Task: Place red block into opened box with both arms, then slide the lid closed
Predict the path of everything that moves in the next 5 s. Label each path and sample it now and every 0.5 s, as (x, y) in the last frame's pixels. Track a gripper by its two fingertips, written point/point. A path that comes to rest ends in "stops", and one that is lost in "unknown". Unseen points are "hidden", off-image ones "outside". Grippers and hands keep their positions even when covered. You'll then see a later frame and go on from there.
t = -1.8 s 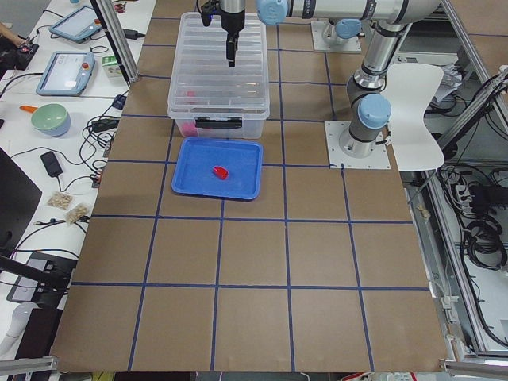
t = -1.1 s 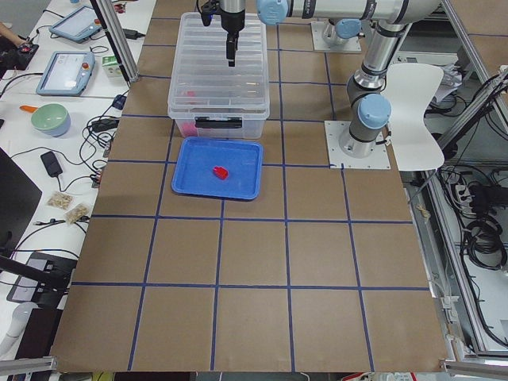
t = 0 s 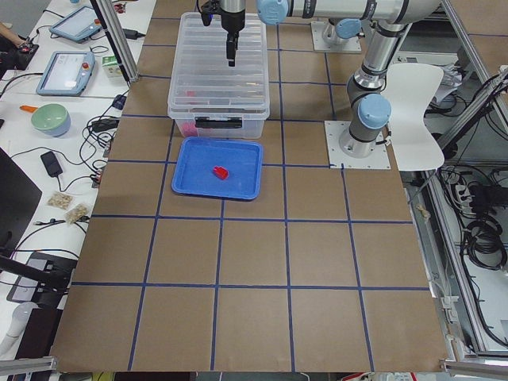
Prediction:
clear ribbed plastic lid: (220, 60) (220, 60) (220, 60) (220, 54) (221, 47) (221, 41) (221, 35) (222, 30) stops
robot's left gripper: (232, 67)/(235, 52) (232, 68)/(235, 52) (232, 70)/(235, 54) (228, 85)/(232, 69) (227, 109)/(232, 91) (224, 132)/(231, 112) (218, 153)/(226, 134) (219, 166)/(227, 148) (216, 174)/(225, 156) (215, 180)/(224, 162) (219, 180)/(225, 167)
robot's right gripper: (223, 12)/(226, 2) (220, 20)/(223, 10) (219, 20)/(222, 10) (219, 17)/(222, 7) (219, 11)/(222, 1) (219, 6)/outside (219, 1)/outside outside outside outside outside

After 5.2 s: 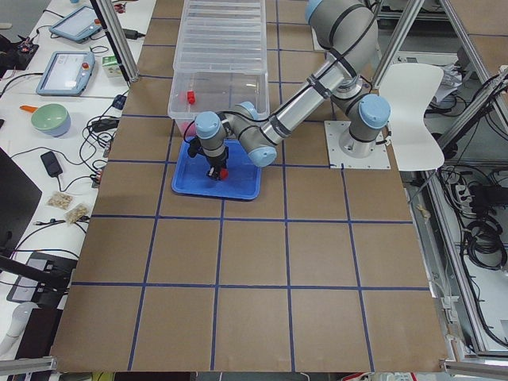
red block: (221, 172) (218, 161) (217, 132) (221, 109) (227, 93) (231, 102) (233, 106) hidden hidden hidden hidden
robot's left gripper: (220, 176)/(224, 169) (217, 165)/(220, 159) (217, 122)/(220, 116) (225, 95)/(226, 89) (230, 99)/(231, 93) (235, 109)/(236, 103) (236, 113)/(237, 107) (237, 118)/(238, 112) (239, 122)/(240, 116) (237, 122)/(237, 112) (232, 112)/(233, 97)

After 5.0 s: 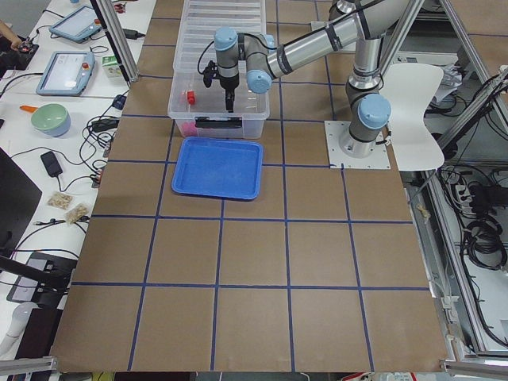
clear ribbed plastic lid: (222, 27) (222, 27) (222, 27) (222, 27) (222, 28) (222, 30) (221, 33) (221, 40) (221, 46) (221, 51) (221, 54)
robot's left gripper: (232, 113)/(233, 98) (231, 88)/(233, 72) (236, 69)/(238, 53) stops
robot's right gripper: outside outside outside outside outside outside outside (229, 3)/outside (228, 8)/outside (227, 14)/(227, 4) (226, 17)/(226, 7)

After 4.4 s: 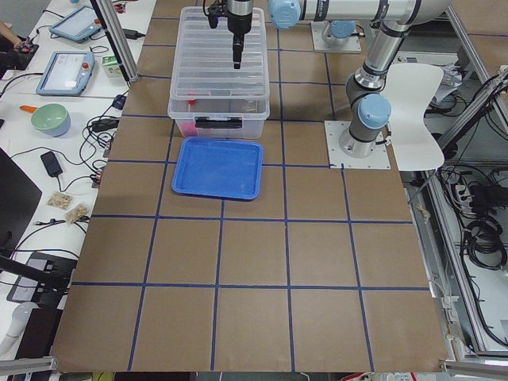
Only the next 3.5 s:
robot's right gripper: (227, 12)/(227, 3) (226, 17)/(226, 7) (226, 18)/(226, 8) (224, 12)/(224, 2) outside outside stops

